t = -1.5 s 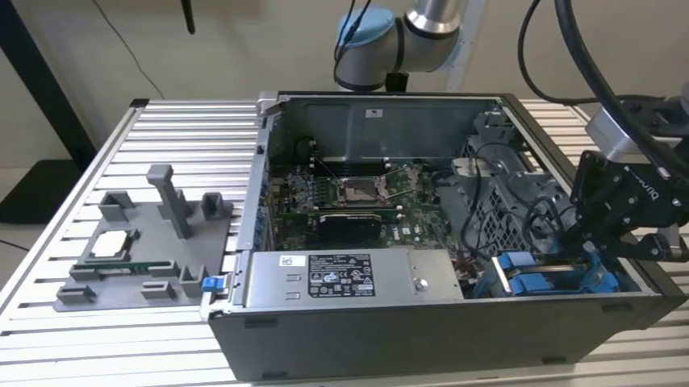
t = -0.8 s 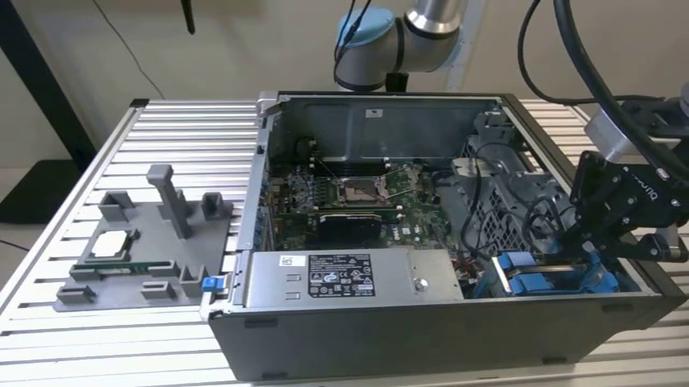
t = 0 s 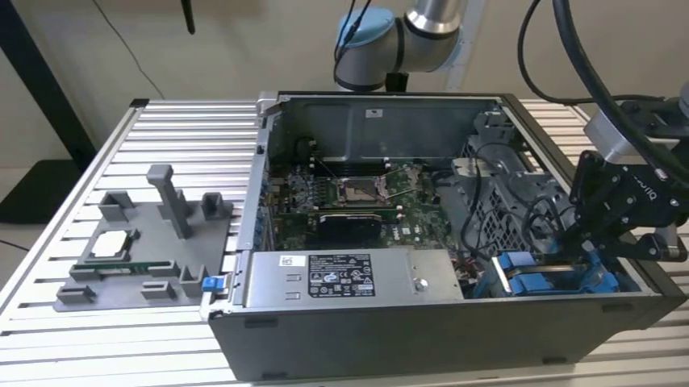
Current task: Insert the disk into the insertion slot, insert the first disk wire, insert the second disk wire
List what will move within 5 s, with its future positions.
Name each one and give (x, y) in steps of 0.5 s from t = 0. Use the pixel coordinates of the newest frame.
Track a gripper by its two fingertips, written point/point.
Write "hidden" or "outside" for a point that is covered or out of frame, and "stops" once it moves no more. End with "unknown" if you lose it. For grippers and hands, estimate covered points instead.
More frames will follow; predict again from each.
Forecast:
gripper: (567, 247)/(567, 247) (566, 249)/(566, 249) (564, 252)/(564, 252) (564, 251)/(564, 251) (566, 249)/(566, 249) (559, 209)/(595, 275) (562, 205)/(599, 272) (564, 202)/(602, 269) (566, 199)/(605, 266) stops

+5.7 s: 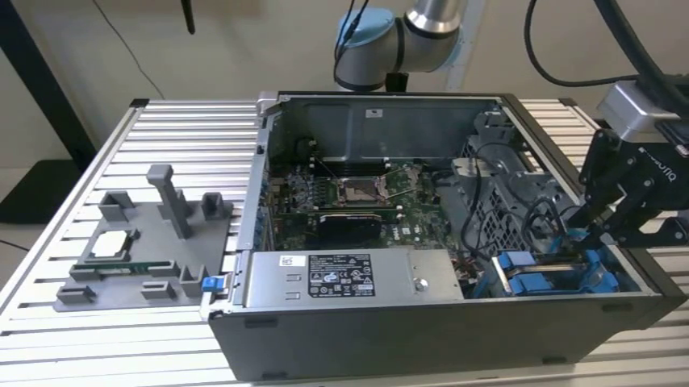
gripper: (570, 197)/(609, 264) (572, 195)/(612, 262) (576, 190)/(617, 257) (579, 185)/(622, 252) (580, 184)/(622, 252) (581, 184)/(624, 252) (585, 184)/(629, 251) (591, 184)/(635, 251) (596, 184)/(640, 251) stops

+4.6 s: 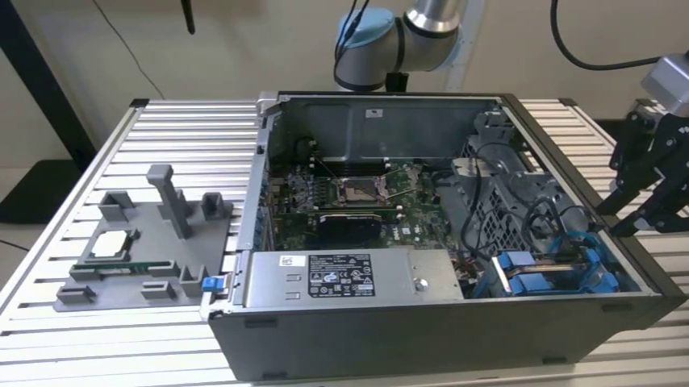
gripper: (598, 184)/(643, 251) (599, 184)/(644, 251) (598, 184)/(643, 251) (596, 185)/(639, 252) (592, 183)/(632, 250) (590, 181)/(627, 249) (588, 179)/(622, 247) (586, 177)/(618, 245) (586, 174)/(614, 242) (590, 213)/(590, 213) (590, 214)/(590, 214)

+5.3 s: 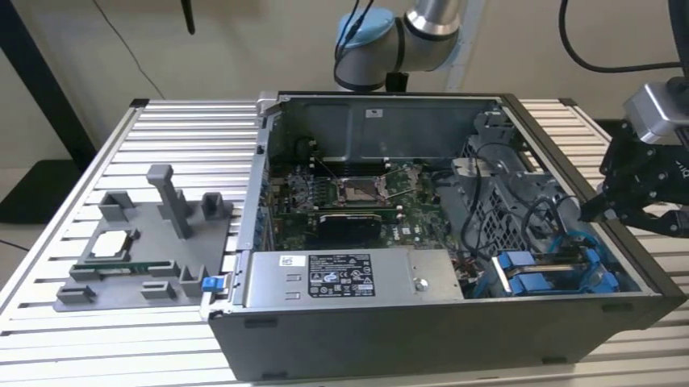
black disk cable: (550, 209) (550, 209) (550, 206) (548, 203) (545, 200) (544, 197) (542, 193) (541, 190) stops
gripper: (590, 214)/(590, 214) (590, 214)/(590, 214) (590, 211)/(590, 211) (587, 207)/(587, 207) (583, 203)/(583, 203) (582, 198)/(582, 198) (581, 193)/(581, 193) (581, 187)/(581, 187) (581, 182)/(581, 182) (580, 180)/(580, 180) (576, 179)/(576, 179)

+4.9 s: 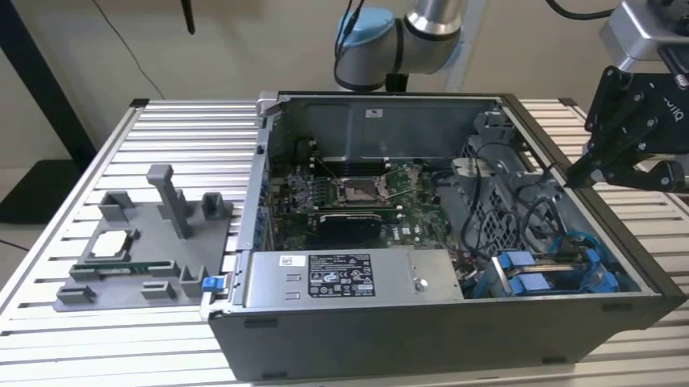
black disk cable: (539, 186) (538, 188) (537, 191) (535, 194) (534, 198) (533, 200) (532, 202) stops
gripper: (577, 179)/(577, 179) (572, 179)/(572, 179) (573, 188)/(573, 188) (570, 196)/(570, 196) (564, 201)/(564, 201) (560, 202)/(560, 202) (558, 204)/(558, 204) (558, 205)/(558, 205) (557, 205)/(557, 205) stops

